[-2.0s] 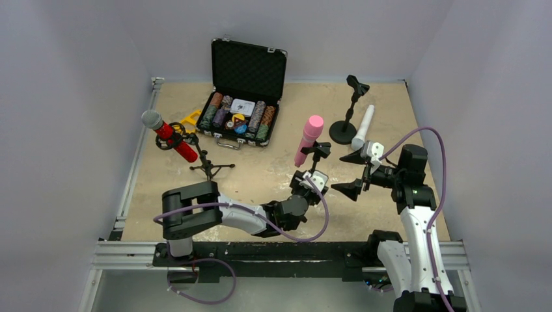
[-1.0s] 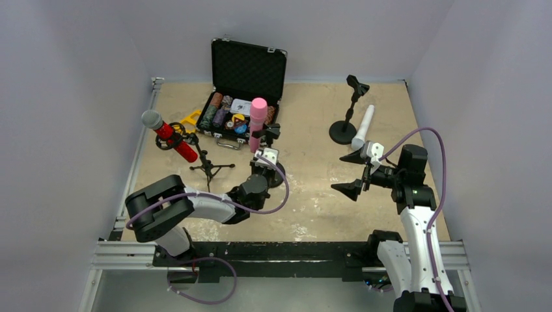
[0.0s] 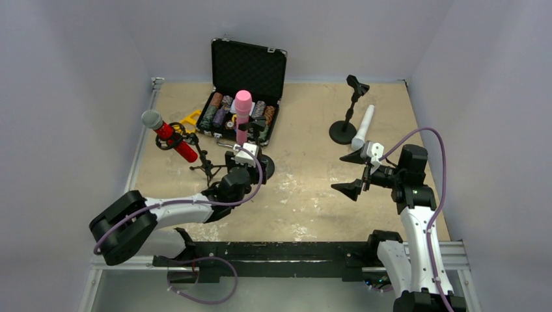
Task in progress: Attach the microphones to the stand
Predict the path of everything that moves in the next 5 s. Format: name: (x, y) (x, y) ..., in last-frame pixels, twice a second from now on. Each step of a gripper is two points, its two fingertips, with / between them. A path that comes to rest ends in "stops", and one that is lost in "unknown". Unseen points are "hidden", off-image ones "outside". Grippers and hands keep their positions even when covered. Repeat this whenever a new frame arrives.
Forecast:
robot's left gripper: (242, 157)/(265, 162) (246, 167)/(267, 178) (243, 179)/(262, 195) (239, 170)/(257, 193) (233, 176)/(249, 201) stops
robot's right gripper: (331, 184)/(340, 158) (332, 184)/(340, 158) (332, 186)/(340, 159) (341, 171)/(352, 143) (347, 152)/(362, 128) (350, 144)/(367, 121) (348, 145)/(364, 121) (347, 137)/(364, 112) (347, 131)/(364, 106) (347, 123)/(365, 100) (347, 120)/(366, 97)

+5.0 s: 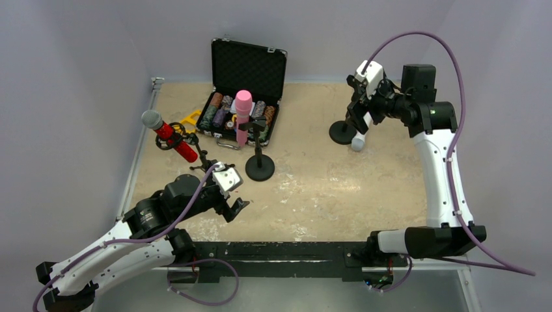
black round-base microphone stand: (348, 113) (348, 113) (348, 113) (348, 113) (348, 113) (348, 113) (348, 113) (345, 112) (331, 138) (326, 152) (326, 152)
white microphone: (363, 128) (363, 128) (363, 128) (363, 128) (363, 128) (363, 128) (363, 128) (369, 131) (378, 133) (391, 135) (395, 136)
robot's right gripper: (347, 120)/(366, 97) (346, 116)/(364, 93) (346, 115)/(365, 92) (345, 115)/(363, 93) (344, 97)/(366, 76) (342, 94)/(362, 81) (347, 85)/(353, 80) (339, 87)/(343, 84) (331, 109)/(334, 106) (323, 130)/(332, 117) (367, 127)/(392, 116)

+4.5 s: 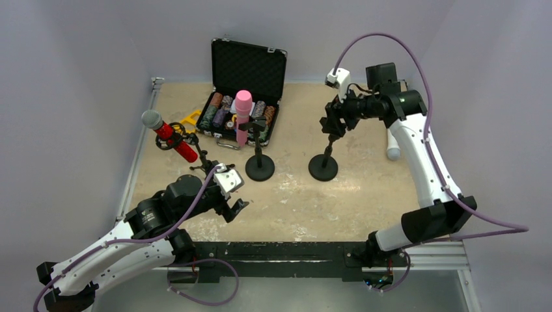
white microphone: (392, 135) (395, 136) (399, 136) (401, 138) (397, 144) (392, 150) (385, 161) (372, 177) (350, 186) (325, 197) (299, 210)
robot's left gripper: (233, 177)/(248, 202) (233, 177)/(248, 202) (233, 177)/(248, 202) (233, 177)/(249, 202) (233, 177)/(248, 202) (233, 177)/(248, 202) (233, 177)/(248, 202) (234, 178)/(249, 203) (236, 179)/(250, 204) (249, 193)/(264, 211) (274, 213)/(286, 213)
robot's right gripper: (323, 130)/(332, 117) (368, 127)/(392, 117) (388, 132)/(412, 127) (394, 137)/(415, 133) (394, 149)/(410, 147) (391, 157)/(401, 155) (385, 175)/(395, 172) (377, 197)/(385, 189) (364, 202)/(367, 191) (343, 201)/(341, 189) (316, 210)/(308, 199)

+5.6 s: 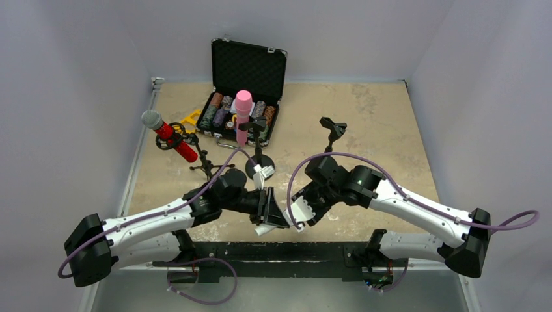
black round-base microphone stand: (326, 152) (326, 152) (326, 152) (326, 152) (326, 152) (326, 152) (326, 152) (326, 152) (326, 154) (322, 171) (317, 187)
white microphone: (289, 216) (281, 220) (279, 220) (286, 215) (290, 205) (291, 197) (286, 196) (279, 196) (277, 193) (279, 179) (283, 164)
robot's left gripper: (285, 226)/(289, 225) (280, 230)/(284, 231) (273, 236)/(277, 237) (274, 230)/(276, 236) (278, 213)/(281, 221) (278, 206)/(281, 214) (274, 204)/(277, 213) (267, 205)/(271, 213) (265, 201)/(269, 210) (266, 186)/(271, 195) (276, 171)/(282, 179)
robot's right gripper: (308, 208)/(301, 197) (308, 215)/(296, 195) (315, 215)/(303, 187) (329, 198)/(331, 165) (337, 174)/(350, 145) (340, 156)/(357, 129) (342, 137)/(357, 112) (324, 131)/(336, 109) (326, 129)/(327, 126) (318, 162)/(318, 158) (318, 178)/(316, 155)

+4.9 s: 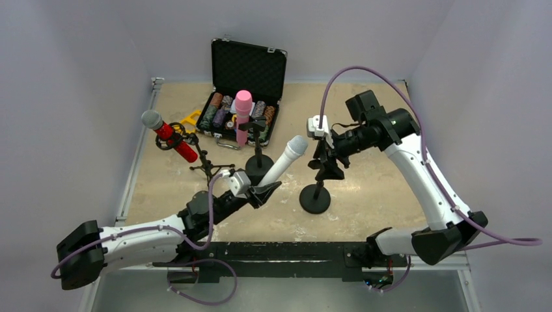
black round-base microphone stand: (317, 187) (317, 188) (317, 189) (318, 189) (319, 191) (320, 193) (321, 194) (323, 195) (320, 184) (320, 177) (321, 176)
white microphone: (281, 165) (293, 160) (304, 157) (312, 154) (315, 155) (318, 157) (312, 161) (303, 166) (302, 163) (292, 163) (285, 167)
robot's left gripper: (274, 172)/(281, 180) (293, 162)/(299, 171) (301, 161)/(307, 170) (308, 157)/(314, 166) (311, 157)/(317, 166) (315, 163)/(320, 173) (302, 161)/(307, 170) (300, 170)/(305, 180) (300, 170)/(305, 179) (290, 167)/(296, 176) (282, 172)/(288, 181)
robot's right gripper: (316, 178)/(314, 157) (323, 185)/(323, 160) (324, 172)/(324, 164) (324, 172)/(323, 160) (325, 175)/(324, 161) (328, 182)/(327, 163) (329, 182)/(327, 167) (329, 183)/(327, 169) (323, 164)/(325, 152) stops

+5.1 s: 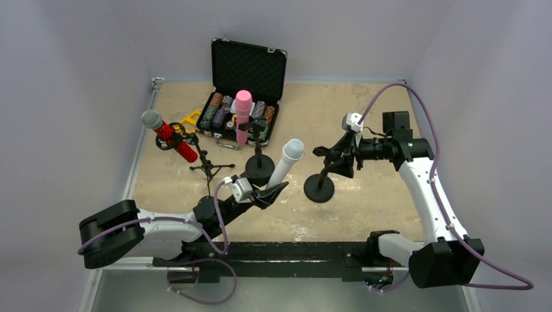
white microphone: (284, 167) (284, 167) (283, 168) (283, 168) (287, 169) (299, 157) (310, 147) (317, 147) stops
robot's left gripper: (282, 172)/(288, 181) (281, 172)/(287, 181) (280, 173)/(286, 182) (280, 173)/(286, 182) (283, 173)/(289, 182) (295, 158)/(301, 167) (304, 153)/(310, 162) (311, 152)/(317, 161) (312, 151)/(320, 163) (287, 155)/(301, 175) (239, 167)/(257, 189)
robot's right gripper: (326, 169)/(329, 151) (331, 170)/(335, 146) (334, 168)/(338, 142) (337, 166)/(342, 139) (336, 169)/(341, 142) (337, 164)/(339, 138) (331, 163)/(330, 146) (330, 158)/(330, 150) (329, 168)/(327, 146) (339, 161)/(344, 136) (352, 161)/(374, 145)

